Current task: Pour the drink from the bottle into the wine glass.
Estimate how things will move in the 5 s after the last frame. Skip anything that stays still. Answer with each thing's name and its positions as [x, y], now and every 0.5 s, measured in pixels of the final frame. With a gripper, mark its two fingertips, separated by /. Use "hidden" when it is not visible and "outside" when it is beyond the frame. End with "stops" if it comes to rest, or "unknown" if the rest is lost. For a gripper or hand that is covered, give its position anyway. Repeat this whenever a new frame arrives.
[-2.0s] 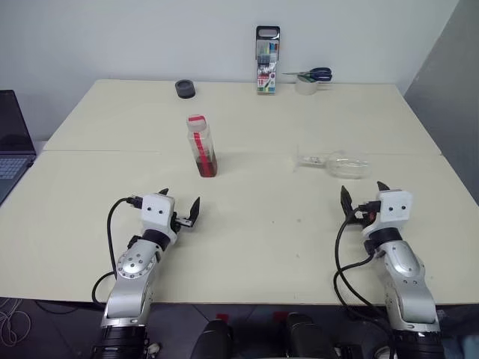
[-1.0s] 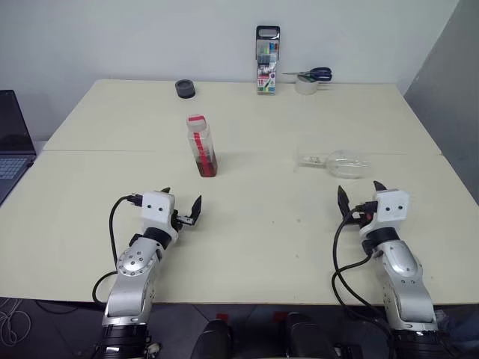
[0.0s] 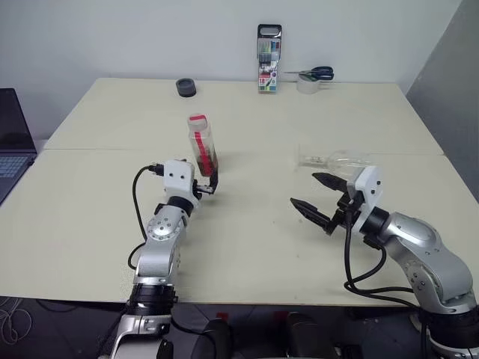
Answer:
clear drink bottle with red stripe: [203, 148] [203, 148] [203, 148] [203, 148] [204, 147] [224, 152] [273, 167] [281, 179] [283, 184] stops
white bottle cap with red stripe: [197, 122] [197, 122] [197, 122] [197, 122] [201, 120] [221, 126] [273, 140] [283, 154] [286, 158] [287, 161] [289, 161]
left gripper: [185, 159]/[216, 167] [186, 146]/[219, 150] [188, 131]/[222, 133] [188, 128]/[221, 129] [194, 129]/[215, 130] [215, 132]/[237, 137] [275, 147]/[292, 159] [293, 161]/[301, 176] [297, 166]/[302, 182] [298, 169]/[304, 185] [299, 169]/[304, 185]
right gripper: [290, 198]/[311, 174] [288, 197]/[309, 172] [287, 195]/[306, 169] [285, 193]/[305, 167] [285, 192]/[305, 166] [287, 185]/[309, 161] [298, 177]/[325, 154] [272, 166]/[301, 143] [270, 160]/[294, 141] [273, 165]/[284, 149] [281, 174]/[291, 151]

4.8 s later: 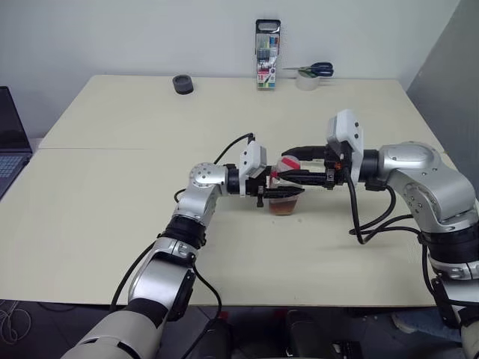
clear drink bottle with red stripe: [285, 188] [284, 180] [286, 179] [286, 179] [283, 177] [281, 176] stops
white bottle cap with red stripe: [289, 165] [289, 155] [291, 153] [291, 152] [288, 152] [285, 151] stops
left gripper: [300, 173]/[305, 190] [298, 162]/[303, 178] [299, 162]/[305, 178] [300, 162]/[305, 178] [297, 161]/[303, 176] [294, 159]/[301, 174] [293, 159]/[300, 174] [294, 159]/[300, 174] [294, 159]/[300, 174] [293, 162]/[297, 177] [292, 162]/[295, 177]
right gripper: [277, 175]/[281, 154] [286, 172]/[306, 147] [277, 158]/[303, 141] [271, 149]/[301, 137] [274, 155]/[303, 139] [276, 161]/[305, 141] [273, 159]/[303, 139] [267, 146]/[294, 134] [268, 141]/[288, 134] [264, 160]/[282, 138] [264, 162]/[285, 134]

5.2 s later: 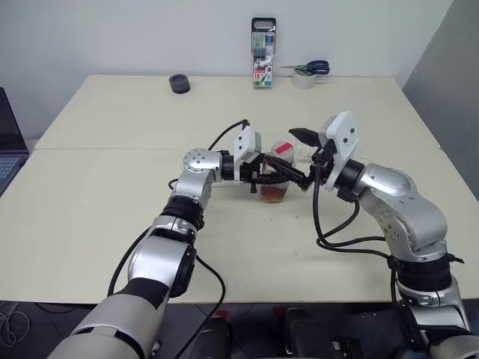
right gripper: [264, 157]/[288, 131] [277, 159]/[300, 135] [268, 160]/[291, 132] [268, 154]/[294, 129] [279, 160]/[304, 136] [274, 160]/[299, 133] [268, 151]/[294, 125] [272, 153]/[299, 127] [276, 155]/[303, 129] [278, 156]/[305, 129] [280, 156]/[307, 130]

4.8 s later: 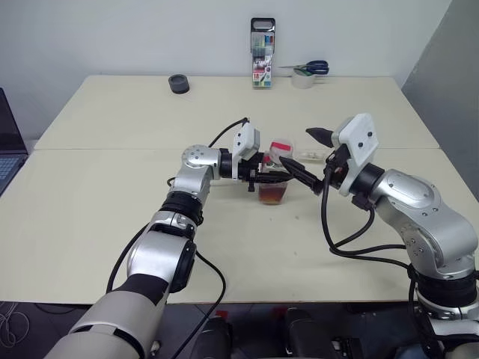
clear drink bottle with red stripe: [275, 174] [275, 174] [275, 175] [275, 175] [274, 176] [274, 177] [263, 174] [240, 169] [207, 160] [172, 157] [137, 155]
white bottle cap with red stripe: [281, 149] [281, 149] [281, 150] [281, 150] [280, 152] [281, 147] [312, 158] [345, 188] [352, 212] hidden hidden
left gripper: [290, 160]/[295, 177] [290, 159]/[295, 176] [290, 160]/[295, 177] [290, 161]/[294, 178] [289, 163]/[294, 180] [288, 165]/[293, 181] [276, 161]/[282, 177] [249, 153]/[259, 167] [207, 142]/[224, 151] [166, 140]/[186, 144] [126, 138]/[149, 138]
right gripper: [279, 156]/[305, 130] [281, 156]/[308, 129] [276, 158]/[301, 132] [271, 161]/[294, 134] [268, 158]/[284, 138] [269, 150]/[281, 134] [300, 159]/[314, 147] [331, 187]/[351, 180] [327, 212]/[353, 202] [283, 202]/[305, 182] [240, 191]/[257, 163]

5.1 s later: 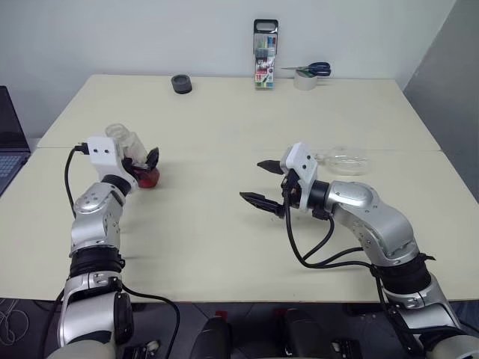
clear drink bottle with red stripe: [133, 156] [133, 157] [132, 159] [129, 160] [123, 162] [121, 162] [121, 162] [121, 162] [121, 162] [121, 162] [118, 164]
clear wine glass: [331, 159] [331, 159] [331, 159] [327, 159] [324, 158] [323, 158] [326, 156] [327, 157] [326, 157] [305, 141] [288, 149]
left gripper: [123, 144]/[157, 147] [129, 172]/[162, 177] [135, 200]/[166, 206] [198, 191]/[217, 213] [227, 181]/[239, 210] [229, 179]/[240, 209] [227, 182]/[237, 212] [227, 181]/[237, 212] [228, 184]/[239, 214] [226, 185]/[237, 214] [210, 189]/[226, 215]
right gripper: [239, 193]/[257, 165] [255, 197]/[275, 172] [271, 200]/[293, 180] [303, 173]/[321, 162] [306, 156]/[322, 158] [295, 145]/[311, 160] [293, 142]/[308, 159] [299, 138]/[312, 159] [309, 151]/[314, 158] [289, 159]/[295, 156] [275, 166]/[281, 163]

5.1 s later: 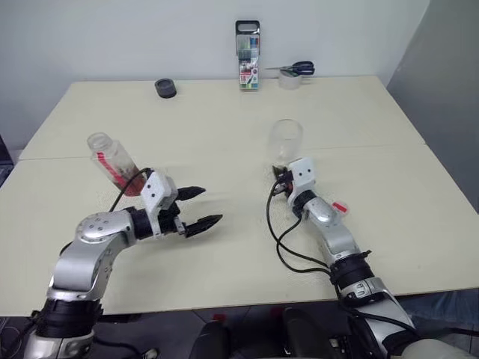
clear drink bottle with red stripe: [117, 165] [126, 161] [123, 162] [124, 162] [125, 161] [129, 160] [131, 159] [134, 157] [135, 157] stops
white bottle cap with red stripe: [340, 209] [345, 211] [344, 210] [344, 210] [345, 211] [346, 211] [348, 212] [350, 212] [350, 212] hidden hidden
clear wine glass: [284, 152] [231, 159] [228, 161] [229, 161] [230, 161] [233, 161] stops
left gripper: [206, 190]/[223, 215] [180, 182]/[204, 204] [182, 170]/[207, 192] [175, 178]/[202, 197] [169, 187]/[197, 201] [151, 197]/[182, 204] [135, 189]/[168, 196] [120, 182]/[154, 187] [119, 173]/[155, 177] [126, 163]/[161, 167] [129, 155]/[165, 159]
right gripper: [272, 167]/[278, 165] [225, 175]/[232, 173] [222, 181]/[245, 165] [236, 198]/[255, 176] [249, 214]/[266, 188] [250, 227]/[265, 195] [245, 224]/[259, 192] [240, 222]/[254, 189] [235, 220]/[249, 185] [230, 217]/[244, 181] [228, 215]/[242, 178]

